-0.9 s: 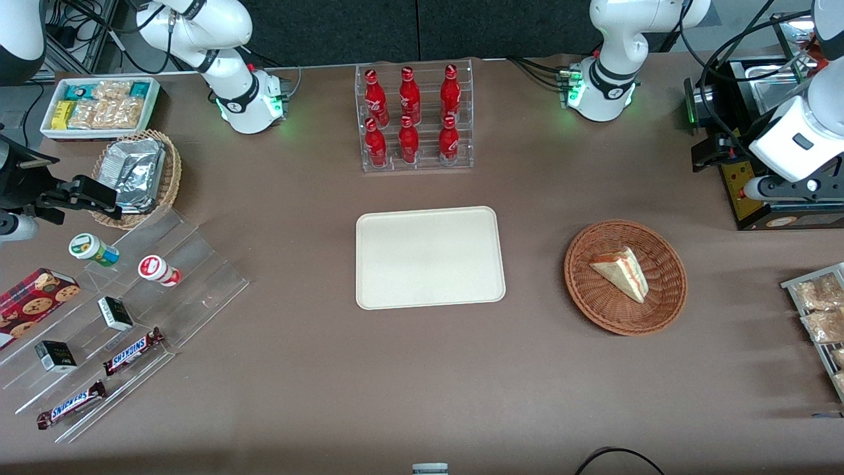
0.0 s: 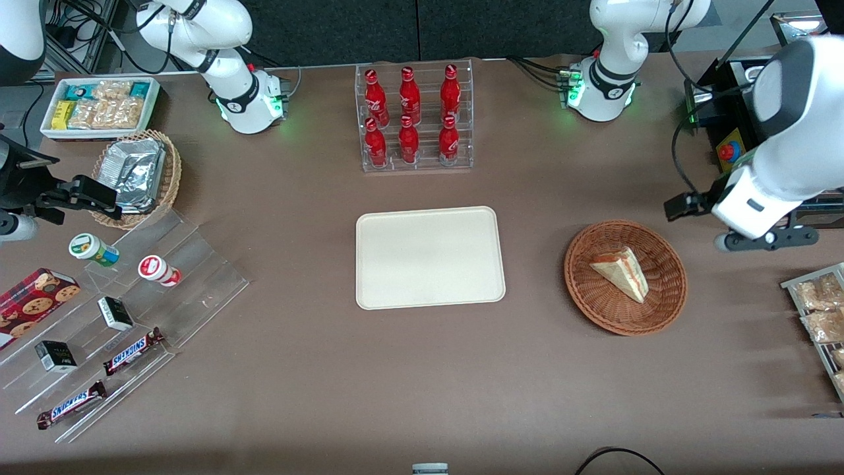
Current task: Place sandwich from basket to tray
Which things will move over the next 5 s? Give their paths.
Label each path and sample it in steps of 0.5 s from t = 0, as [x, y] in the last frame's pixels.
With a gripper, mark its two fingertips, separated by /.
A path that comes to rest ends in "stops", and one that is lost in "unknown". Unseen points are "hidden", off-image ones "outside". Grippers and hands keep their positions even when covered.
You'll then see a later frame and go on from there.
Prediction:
triangular sandwich: [624, 272] [624, 272] [624, 273] [624, 275] [624, 276] [624, 276] [618, 270] [575, 252] [494, 251] [446, 254] [428, 255]
gripper: [671, 217]/[719, 212] [644, 257]/[679, 238] [622, 263]/[650, 241] [615, 263]/[641, 243] [612, 271]/[636, 250] [616, 268]/[625, 260] [619, 258]/[624, 254] [569, 232]/[575, 229] [483, 226]/[489, 225] [427, 229]/[433, 229] [418, 236]/[424, 236]

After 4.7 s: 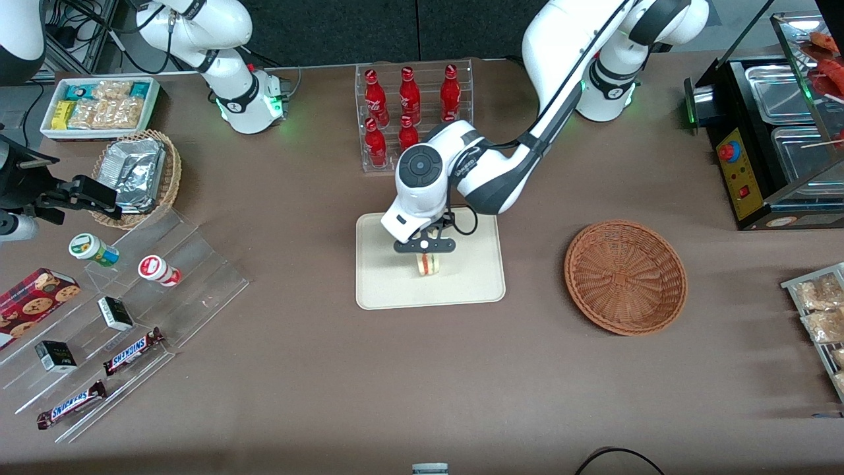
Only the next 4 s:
gripper: [422, 232]/[428, 232] [419, 237]/[425, 237] [422, 241]/[432, 240] [410, 240]/[443, 239] [444, 236]/[484, 225] [523, 229]/[566, 208] [607, 217]/[657, 199] [672, 201]/[726, 189] [716, 174]/[770, 171]

